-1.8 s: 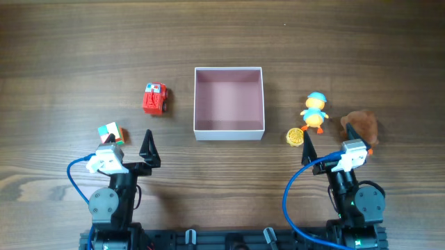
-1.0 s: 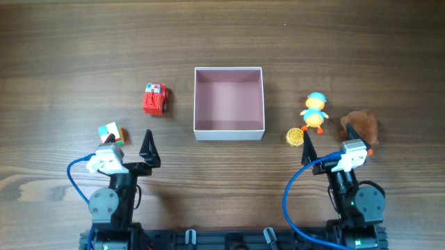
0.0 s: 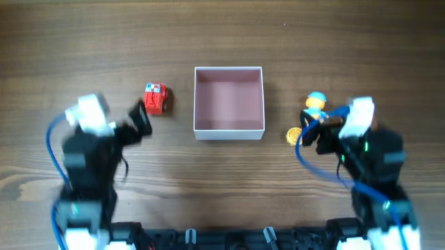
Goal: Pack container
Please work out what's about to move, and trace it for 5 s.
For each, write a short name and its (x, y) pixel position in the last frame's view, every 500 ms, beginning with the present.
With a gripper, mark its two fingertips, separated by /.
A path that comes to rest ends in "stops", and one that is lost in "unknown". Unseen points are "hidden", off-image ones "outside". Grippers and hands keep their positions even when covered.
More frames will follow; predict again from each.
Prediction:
red toy truck: (155, 99) (155, 99) (155, 99) (155, 99) (155, 99) (155, 99) (155, 98) (157, 92) (181, 72) (198, 78) (206, 93)
robot's left gripper: (104, 107)/(141, 99) (111, 63)/(148, 57) (142, 87)/(174, 90) (142, 98)/(173, 100) (140, 96)/(169, 97) (144, 100)/(166, 100) (147, 100)/(165, 100) (150, 98)/(162, 98) (163, 68)/(178, 71) (207, 92)/(220, 96) (201, 92)/(216, 97)
robot's right gripper: (303, 112)/(338, 109) (299, 105)/(333, 107) (297, 110)/(331, 115) (298, 110)/(332, 116) (298, 112)/(332, 117) (298, 113)/(332, 118) (298, 113)/(332, 118) (298, 112)/(332, 118) (302, 109)/(337, 114) stops

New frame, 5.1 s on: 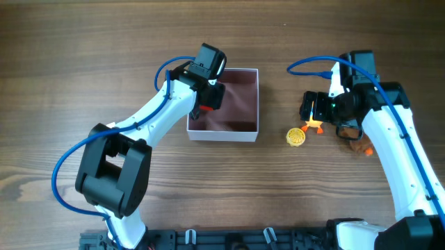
red toy truck: (207, 97) (205, 100) hidden hidden hidden hidden (191, 92) stops
multicoloured puzzle cube: (111, 135) (111, 135) (111, 135) (111, 135) (111, 135) (111, 135) (111, 135) (111, 135) (112, 135) (118, 132) (121, 126)
white box with pink interior: (223, 105) (219, 106) (219, 106) (219, 106) (215, 104) (211, 103) stops
robot's left gripper: (200, 91)/(218, 97) (198, 87)/(229, 98) (217, 100)/(235, 108) (217, 93)/(227, 98) (206, 85)/(223, 92) (207, 79)/(238, 95) (91, 112)/(126, 94) (96, 137)/(124, 117) (106, 141)/(128, 126) (111, 138)/(123, 130) (120, 103)/(135, 96)

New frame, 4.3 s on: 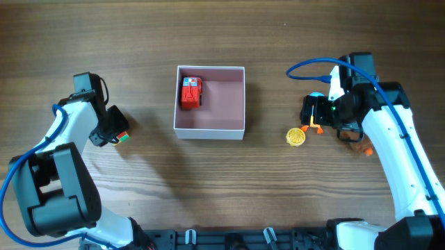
multicoloured puzzle cube: (116, 134) (120, 127) hidden hidden (216, 89) (219, 88) hidden hidden hidden hidden hidden
robot's left gripper: (111, 138)/(123, 130) (114, 136)/(127, 128) (197, 69)/(214, 69) (208, 86)/(223, 87) (204, 85)/(224, 85) (218, 78)/(233, 81) (234, 74)/(234, 74) (233, 87)/(233, 87) (227, 94)/(227, 94) (223, 94)/(224, 94) (219, 77)/(229, 79)

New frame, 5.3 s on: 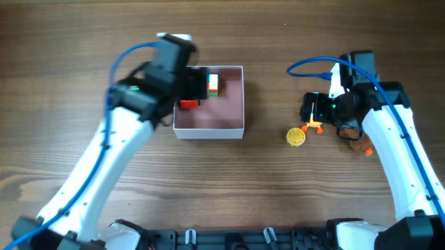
toy duck with blue cap: (314, 112) (314, 112) (313, 112) (313, 112) (312, 112) (266, 85) (233, 85) (231, 97) stops
robot's left gripper: (164, 77)/(202, 78) (109, 89)/(147, 78) (110, 89)/(147, 78) (110, 89)/(147, 78) (110, 89)/(147, 78) (94, 92)/(130, 78) stops
robot's right gripper: (303, 113)/(337, 118) (300, 99)/(332, 106) (298, 106)/(328, 112) (304, 110)/(321, 114) (311, 113)/(312, 113) (276, 57)/(277, 57) (230, 91)/(231, 91) (229, 93)/(230, 93) (230, 92)/(232, 92) (231, 95)/(233, 95) (226, 95)/(238, 95)

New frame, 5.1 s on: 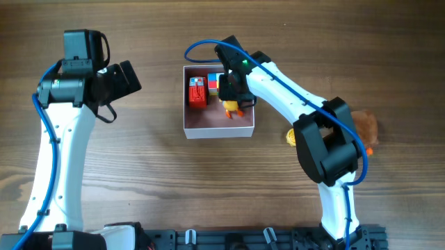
brown plush animal: (360, 131) (360, 131) (360, 131) (360, 131) (359, 131) (346, 114) (324, 85) (239, 98) (218, 110) (216, 117) (213, 120)
robot's right gripper: (226, 95)/(238, 95) (225, 91)/(242, 90) (344, 68)/(382, 87) (351, 118)/(386, 127) (341, 123)/(373, 131) (355, 126)/(358, 127) (334, 94)/(339, 94) (217, 97)/(220, 91) (214, 117)/(216, 111) (211, 128)/(217, 106) (206, 136)/(213, 105)

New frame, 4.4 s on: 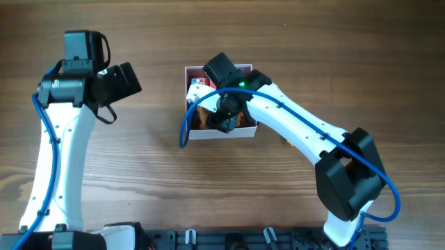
robot's right gripper: (211, 127)/(217, 107) (207, 133)/(213, 107) (207, 132)/(213, 107) (305, 73)/(347, 76) (291, 129)/(322, 138) (282, 133)/(310, 139) (286, 134)/(305, 139) (288, 139)/(305, 143) (290, 139)/(304, 143) (252, 76)/(269, 69) (234, 122)/(247, 114)

